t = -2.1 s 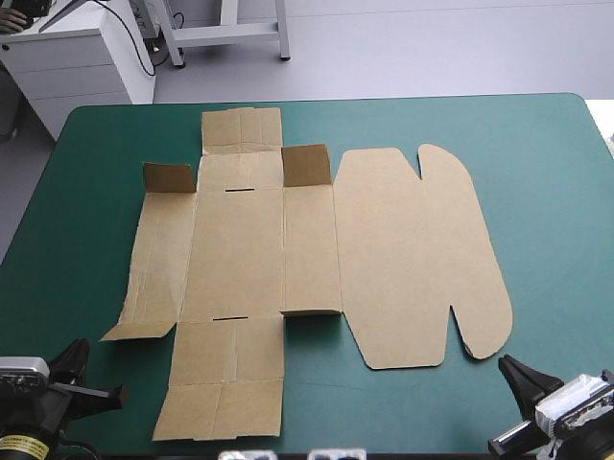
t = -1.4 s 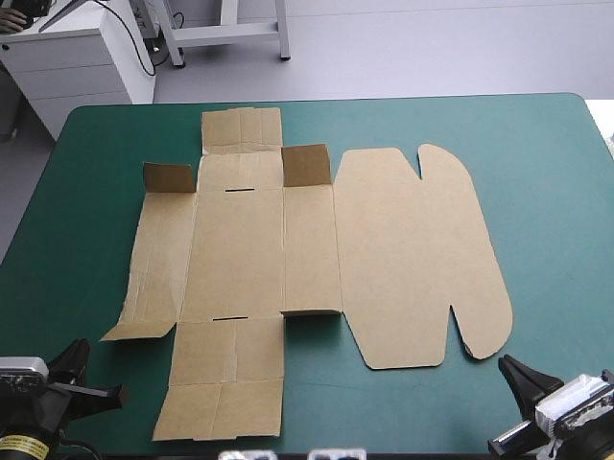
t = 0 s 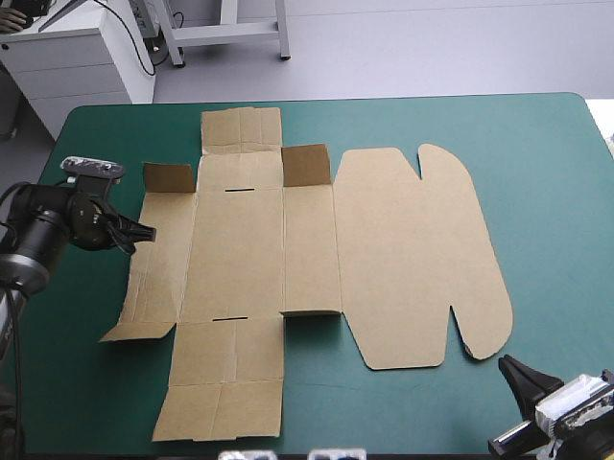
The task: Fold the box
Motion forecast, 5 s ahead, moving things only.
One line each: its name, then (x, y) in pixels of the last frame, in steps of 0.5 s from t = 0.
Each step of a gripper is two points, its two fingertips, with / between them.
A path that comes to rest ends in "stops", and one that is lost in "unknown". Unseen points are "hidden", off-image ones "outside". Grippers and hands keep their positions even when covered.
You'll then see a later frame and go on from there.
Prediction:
brown cardboard box: (309, 267) (309, 267) (309, 267) (309, 267) (312, 267) (320, 266) (327, 265) (309, 265) (292, 275) (313, 296) (321, 302)
left gripper: (117, 228)/(122, 230) (123, 244)/(125, 248) (129, 260)/(128, 265) (139, 268)/(134, 276) (161, 265)/(154, 273) (187, 267)/(180, 273) (189, 265)/(183, 269) (186, 225)/(181, 229) (227, 172)/(228, 176) (272, 170)/(273, 175) (284, 177)/(285, 183)
right gripper: (499, 360)/(506, 356) (499, 360)/(506, 356) (499, 360)/(506, 356) (499, 360)/(506, 356) (499, 360)/(506, 356) (499, 360)/(506, 356) (499, 360)/(505, 356) (498, 360)/(505, 356) (499, 360)/(505, 356) (502, 359)/(508, 354) (505, 344)/(512, 339)

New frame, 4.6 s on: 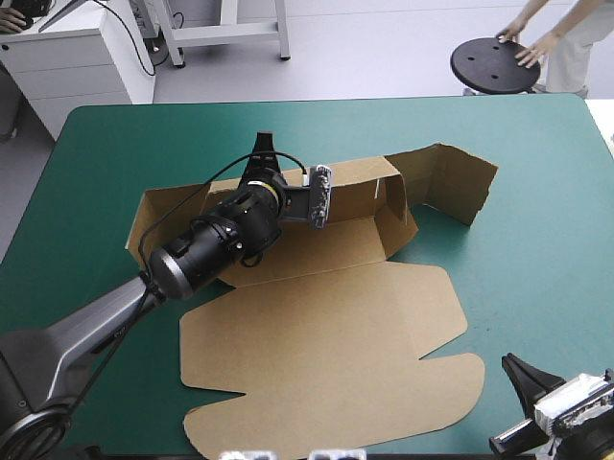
brown cardboard box: (322, 302) (321, 302) (320, 301) (319, 301) (316, 301) (316, 301) (316, 301) (315, 301) (313, 303) (311, 304) (309, 305)
left gripper: (284, 173)/(285, 179) (285, 178)/(285, 184) (285, 183)/(286, 189) (286, 188)/(286, 194) (279, 186)/(279, 193) (285, 188)/(285, 195) stops
right gripper: (503, 358)/(509, 354) (507, 338)/(514, 333) (510, 318)/(518, 313) (514, 297)/(522, 293) (486, 227)/(494, 224) (445, 165)/(451, 161) (426, 150)/(431, 148) (433, 161)/(437, 159) (427, 178)/(430, 175) (417, 206)/(420, 203) (400, 231)/(407, 222)

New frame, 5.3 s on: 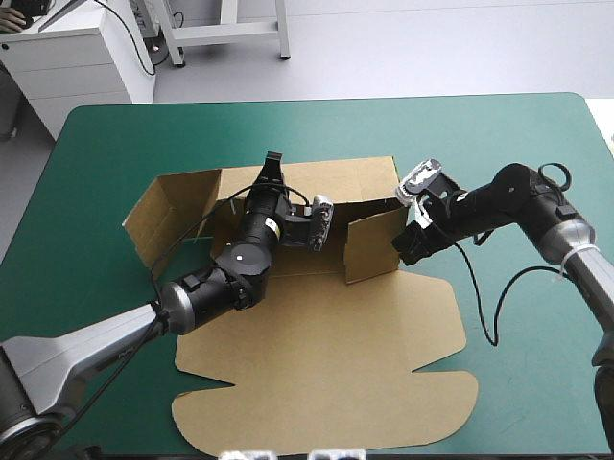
brown cardboard box: (309, 305) (309, 305) (307, 304) (299, 300) (300, 299) (304, 299) (310, 308) (312, 311) (322, 310) (360, 285) (392, 266)
left gripper: (285, 188)/(285, 195) (285, 188)/(285, 194) (281, 186)/(281, 193) (273, 184)/(274, 190) (272, 183)/(273, 190) (272, 183)/(273, 190) (295, 187)/(294, 210) (303, 190)/(301, 220) (247, 166)/(249, 192) (165, 179)/(175, 188) (169, 203)/(175, 207)
right gripper: (394, 239)/(406, 222) (386, 232)/(404, 215) (375, 234)/(393, 215) (363, 226)/(381, 210) (361, 223)/(377, 209) (363, 213)/(373, 206) (361, 211)/(368, 206) (361, 211)/(367, 206) (374, 209)/(379, 204) (420, 190)/(426, 186) (440, 160)/(447, 158)

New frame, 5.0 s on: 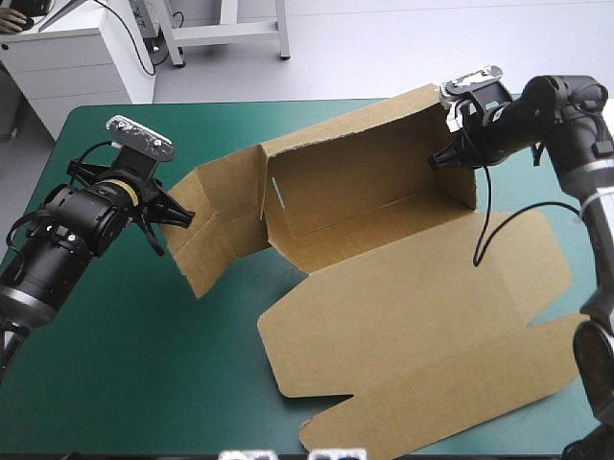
brown cardboard box: (393, 266) (374, 261) (361, 240) (363, 259) (365, 273) (365, 270) (365, 270) (366, 272) (367, 273) (386, 237) (399, 214)
left gripper: (169, 203)/(175, 207) (176, 205)/(177, 210) (158, 213)/(163, 216) (139, 218)/(144, 220) (137, 218)/(143, 220) (137, 218)/(143, 220) (137, 218)/(143, 220) (137, 219)/(143, 221) (137, 219)/(143, 221) (142, 219)/(148, 222) (154, 219)/(159, 222)
right gripper: (441, 160)/(448, 157) (424, 164)/(431, 162) (407, 158)/(414, 156) (408, 173)/(417, 171) (402, 183)/(421, 180) (406, 151)/(431, 149) (405, 153)/(432, 149) (407, 161)/(426, 158) (410, 171)/(418, 169) (436, 138)/(444, 135) (458, 118)/(466, 115)

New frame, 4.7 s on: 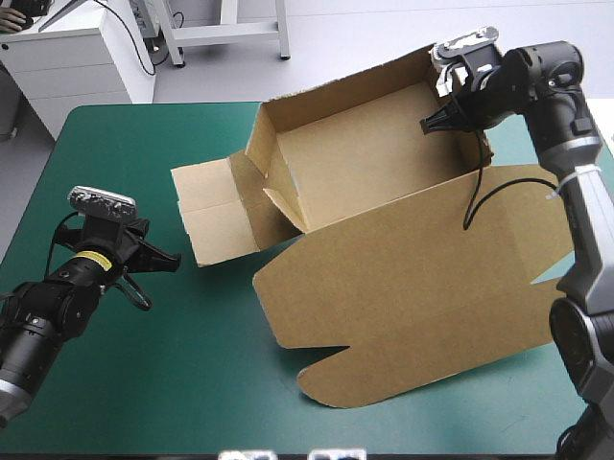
brown cardboard box: (394, 221) (402, 209) (410, 197) (414, 190) (409, 191) (415, 191) (417, 197) (419, 204) (419, 201) (418, 200) (415, 204)
left gripper: (144, 219)/(150, 222) (161, 218)/(166, 221) (179, 217)/(183, 220) (199, 211)/(202, 215) (226, 197)/(227, 204) (255, 177)/(256, 184) (270, 164)/(271, 171) (283, 152)/(284, 160) (279, 150)/(280, 159) (266, 147)/(267, 158) (284, 138)/(285, 149)
right gripper: (447, 124)/(455, 121) (467, 115)/(474, 112) (486, 106)/(494, 103) (498, 100)/(506, 97) (495, 101)/(503, 98) (489, 101)/(496, 98) (480, 103)/(488, 100) (472, 105)/(479, 102) (471, 105)/(479, 103) (471, 105)/(479, 103) (462, 109)/(470, 106)

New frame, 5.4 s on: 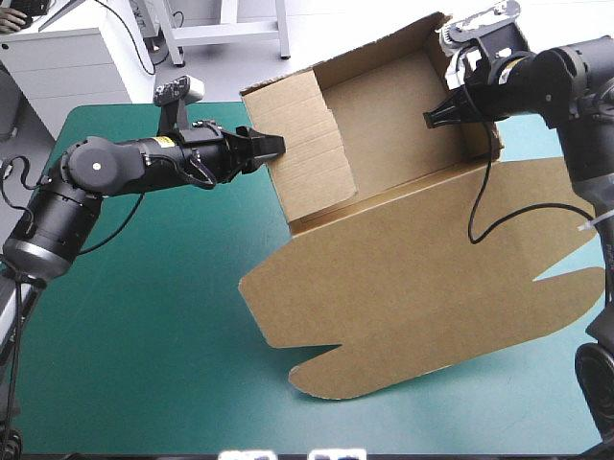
brown cardboard box: (411, 206) (389, 220) (395, 251) (412, 242) (399, 229) (412, 233) (415, 234) (397, 231) (345, 261) (331, 283) (330, 277)
left gripper: (283, 140)/(283, 152) (257, 144)/(252, 159) (272, 167)/(257, 180) (279, 168)/(266, 178) (271, 152)/(261, 165) (291, 152)/(278, 166) (297, 156)/(286, 169) (276, 152)/(269, 160) (242, 171)/(235, 174) (245, 196)/(239, 198) (247, 199)/(241, 201)
right gripper: (453, 111)/(460, 108) (417, 120)/(425, 118) (399, 129)/(407, 125) (411, 114)/(419, 111) (412, 111)/(419, 107) (416, 110)/(423, 106) (417, 110)/(424, 106) (411, 116)/(419, 112) (378, 148)/(386, 145) (371, 175)/(378, 173) (372, 184)/(380, 182)

